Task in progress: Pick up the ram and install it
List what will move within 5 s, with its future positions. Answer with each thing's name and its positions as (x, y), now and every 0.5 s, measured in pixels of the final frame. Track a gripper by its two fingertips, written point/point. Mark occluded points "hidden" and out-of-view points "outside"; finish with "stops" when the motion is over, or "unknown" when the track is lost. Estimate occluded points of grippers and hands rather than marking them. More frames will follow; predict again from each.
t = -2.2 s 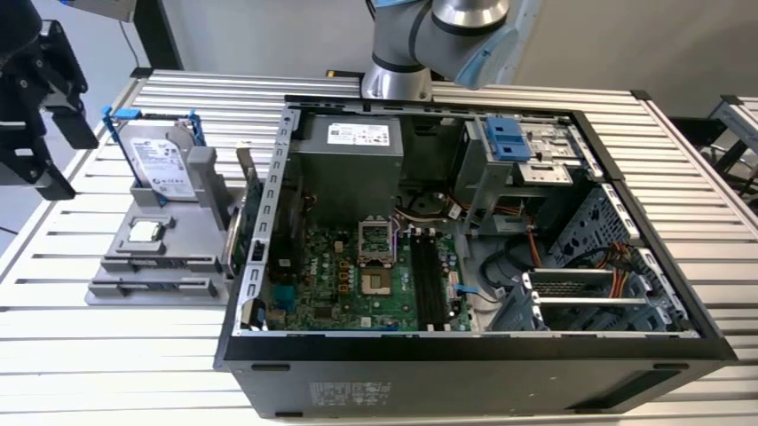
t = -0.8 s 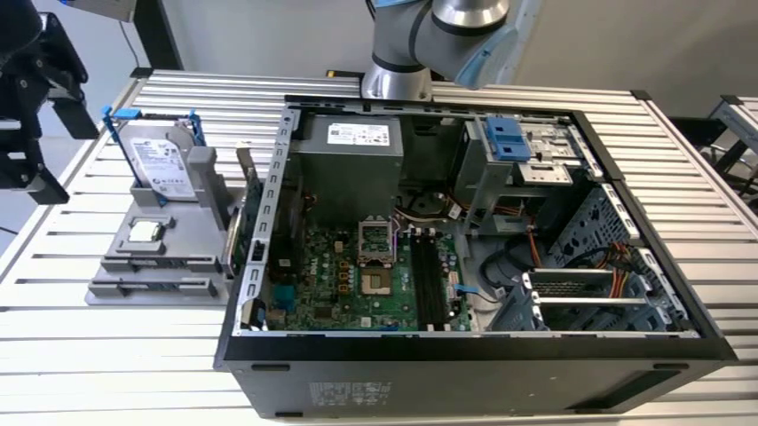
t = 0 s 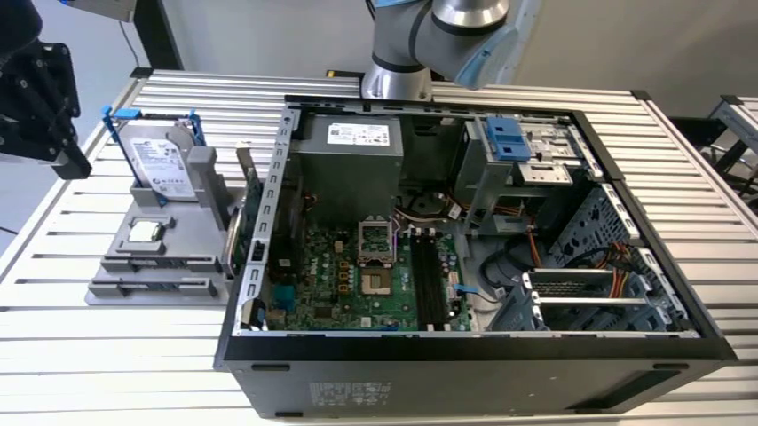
gripper: (76, 171)/(76, 171) (84, 128)/(50, 198) (84, 128)/(50, 198) (84, 128)/(50, 198) (76, 171)/(76, 171) (76, 171)/(76, 171) (76, 171)/(76, 171) (76, 171)/(76, 171) (76, 171)/(76, 171) (76, 171)/(76, 171) (79, 157)/(68, 180)

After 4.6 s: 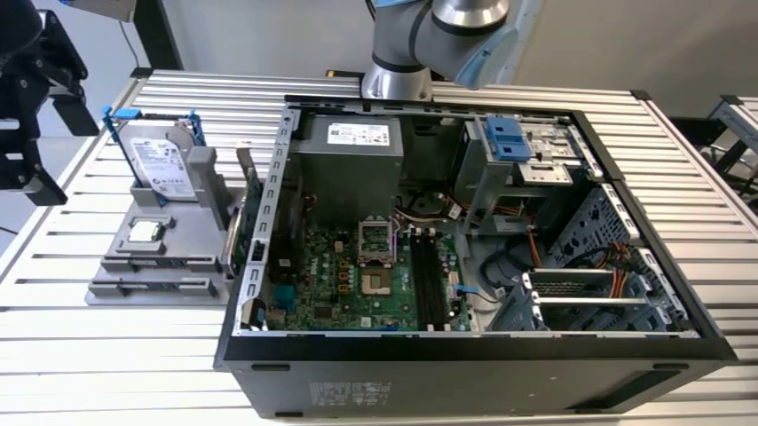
gripper: (76, 171)/(76, 171) (84, 128)/(51, 198) (81, 142)/(59, 189) (76, 171)/(76, 171) (76, 171)/(76, 171) (84, 128)/(51, 198) stops

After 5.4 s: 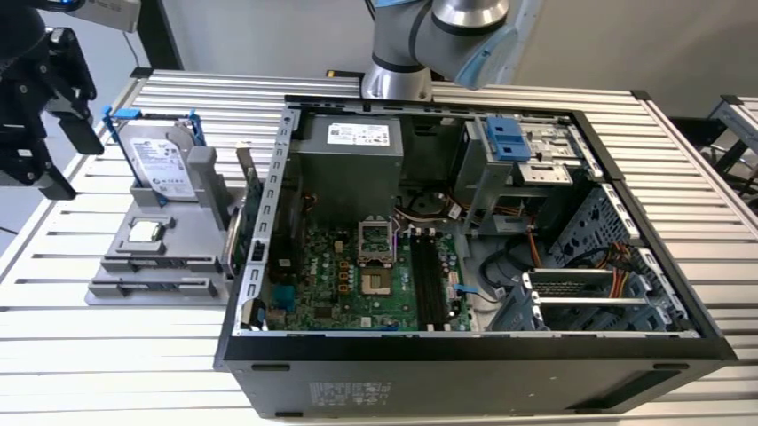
gripper: (92, 130)/(47, 200) (92, 131)/(47, 200) (94, 133)/(49, 203) (94, 134)/(49, 203) (95, 136)/(51, 205) (97, 138)/(53, 208) (98, 141)/(55, 210) (99, 143)/(57, 212) (102, 147)/(60, 216) (107, 154)/(67, 222) (112, 160)/(73, 229)

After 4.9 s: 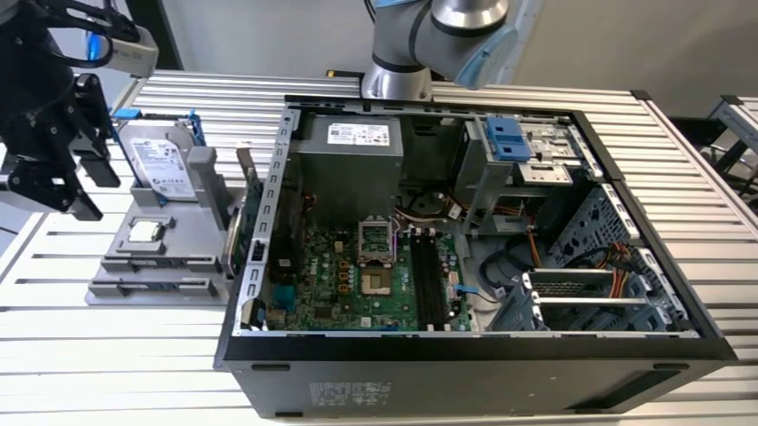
gripper: (111, 159)/(72, 228) (114, 163)/(77, 232) (115, 165)/(78, 233) (116, 165)/(78, 234) (116, 166)/(79, 234) (118, 169)/(81, 237) (118, 169)/(82, 237) (120, 172)/(84, 240) (125, 178)/(90, 246) (129, 184)/(97, 251) (130, 190)/(99, 256)

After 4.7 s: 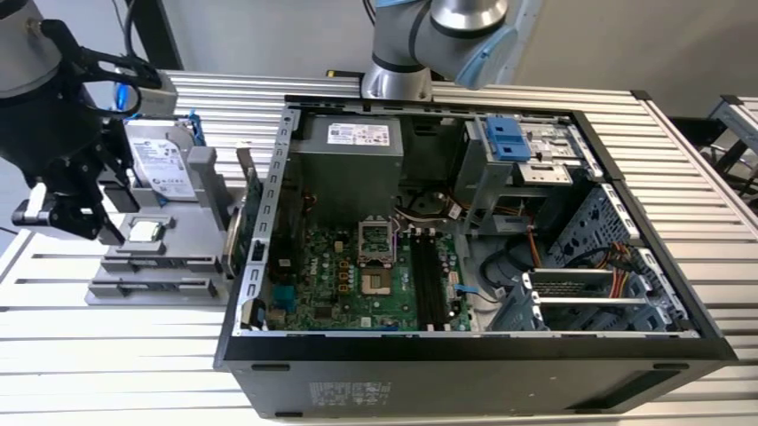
gripper: (130, 186)/(98, 253) (129, 192)/(98, 258) (129, 196)/(99, 261) (132, 201)/(102, 266) (135, 207)/(107, 271) (138, 212)/(111, 276) (143, 217)/(116, 280) (148, 222)/(123, 285) (152, 226)/(128, 289) (154, 231)/(130, 293) (156, 235)/(132, 297)

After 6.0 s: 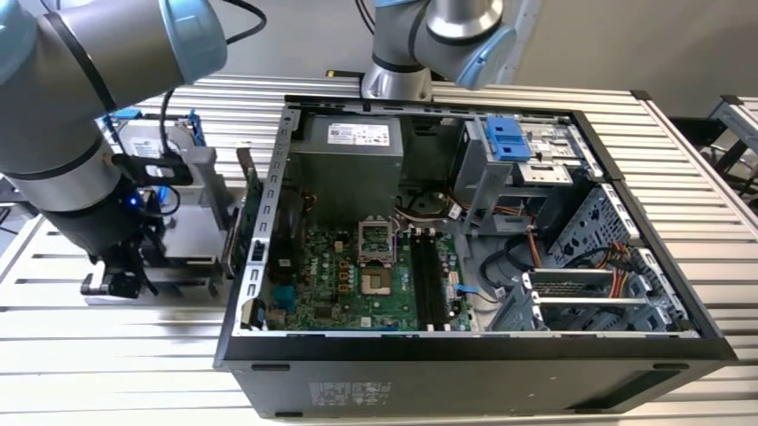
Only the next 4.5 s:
RAM stick: (152, 288) (152, 288) (152, 288) (152, 288) (152, 288) (152, 288) (146, 280) (141, 273) (136, 262) (130, 251)
gripper: (160, 246)/(137, 307) (161, 251)/(138, 313) (161, 251)/(138, 313) (161, 251)/(138, 313) (154, 285)/(154, 285) (154, 285)/(154, 285) (152, 282)/(152, 282) (145, 272)/(145, 272) (139, 261)/(139, 261) (131, 250)/(131, 250)

